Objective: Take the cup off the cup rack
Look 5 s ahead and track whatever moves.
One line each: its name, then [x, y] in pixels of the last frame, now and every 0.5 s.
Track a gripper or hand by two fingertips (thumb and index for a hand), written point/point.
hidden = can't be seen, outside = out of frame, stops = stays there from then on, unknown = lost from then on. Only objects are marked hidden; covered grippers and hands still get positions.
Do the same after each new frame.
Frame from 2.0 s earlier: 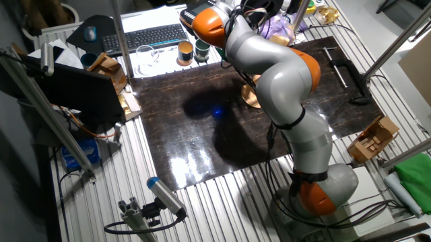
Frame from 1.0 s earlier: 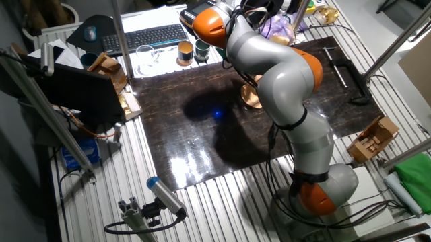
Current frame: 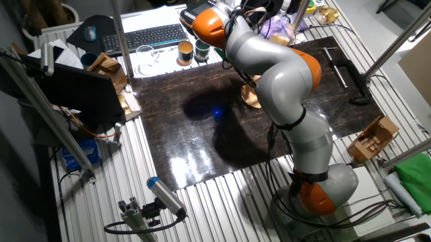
pink cup: hidden hidden hidden hidden [244, 74] [242, 78] [241, 80] [241, 81] [240, 82] [237, 85] [228, 92]
gripper: [251, 63]/[252, 63] [250, 63]/[250, 63] [247, 64]/[247, 64] [244, 65]/[244, 65] [239, 68]/[240, 68] [234, 74]/[234, 74] [231, 78]/[232, 79] [232, 79]/[232, 79] [232, 79]/[232, 79] [230, 80]/[231, 81] [221, 84]/[222, 84]

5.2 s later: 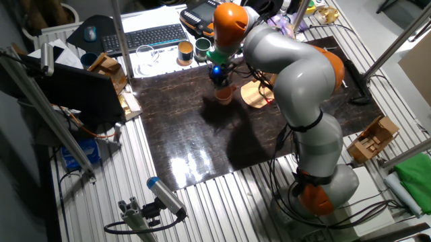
gripper: [216, 87]/[217, 87] [213, 88]/[213, 89] [212, 89]/[213, 89] [212, 89]/[212, 90] [212, 89]/[212, 89] [212, 89]/[212, 89] [212, 89]/[212, 89] [211, 87]/[214, 90] [213, 83]/[217, 87] [224, 79]/[227, 82] [231, 81]/[231, 81]

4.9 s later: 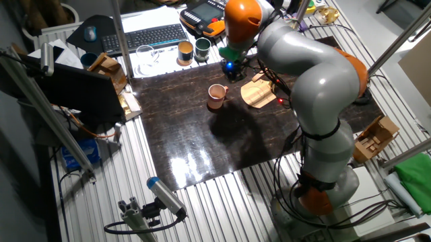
human hand: outside [154, 9]/[153, 16] [160, 13]/[160, 21] [169, 22]/[171, 29] [169, 23]/[171, 30] [162, 26]/[162, 34] [156, 29]/[156, 36] [158, 28]/[158, 36] [165, 24]/[166, 30] [171, 23]/[172, 30] [172, 24]/[173, 30]
gripper: [229, 81]/[229, 81] [235, 82]/[235, 82] [238, 83]/[238, 83] stops

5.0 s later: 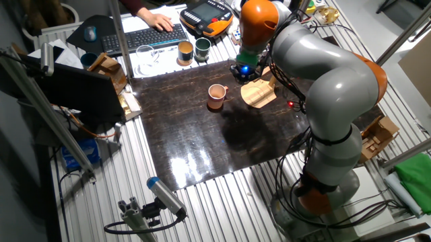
human hand: [172, 24]/[173, 30] [168, 21]/[169, 28] [151, 12]/[148, 19] [125, 19]/[120, 24] [97, 35]/[90, 37] stops

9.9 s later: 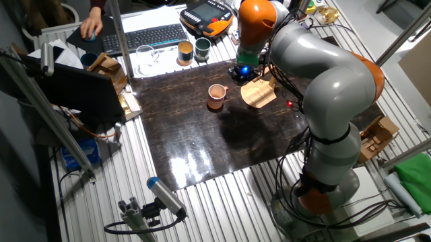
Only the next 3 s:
human hand: [96, 35]/[90, 38] [97, 35]/[90, 38] [97, 35]/[91, 38] [97, 34]/[92, 37] [107, 31]/[101, 35] [150, 21]/[149, 29] [168, 24]/[169, 30]

